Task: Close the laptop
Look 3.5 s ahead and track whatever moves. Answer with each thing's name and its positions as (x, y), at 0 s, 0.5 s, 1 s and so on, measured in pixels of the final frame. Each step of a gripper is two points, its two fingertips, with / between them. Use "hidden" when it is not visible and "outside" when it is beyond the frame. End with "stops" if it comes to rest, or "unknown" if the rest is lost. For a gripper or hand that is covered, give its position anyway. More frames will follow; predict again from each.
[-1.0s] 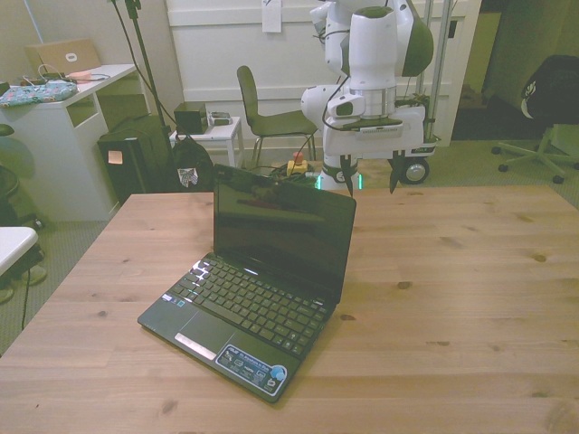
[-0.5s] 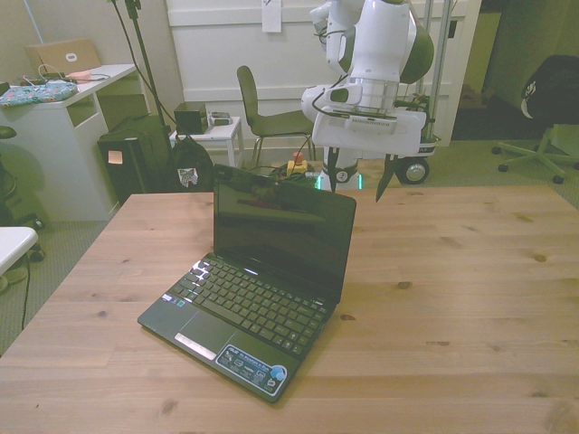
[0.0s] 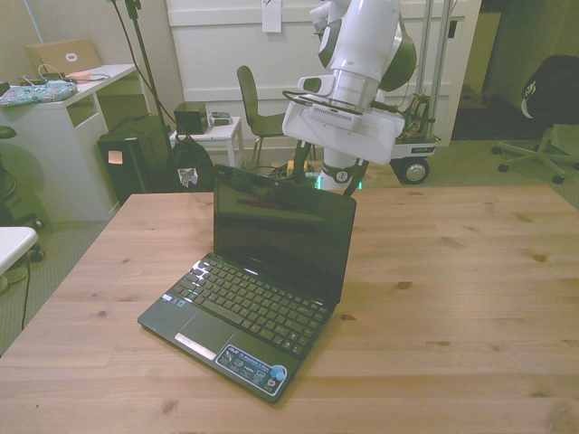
black laptop: (254, 284) (254, 284) (254, 284) (252, 285) (247, 291) (241, 306) (237, 320) (236, 320)
robot gripper: (296, 190)/(341, 203) (269, 185)/(315, 199) (265, 184)/(303, 196) (261, 186)/(282, 192) (233, 196)/(241, 198) (193, 224)/(197, 226) (170, 258)/(173, 259) (170, 266)/(174, 267)

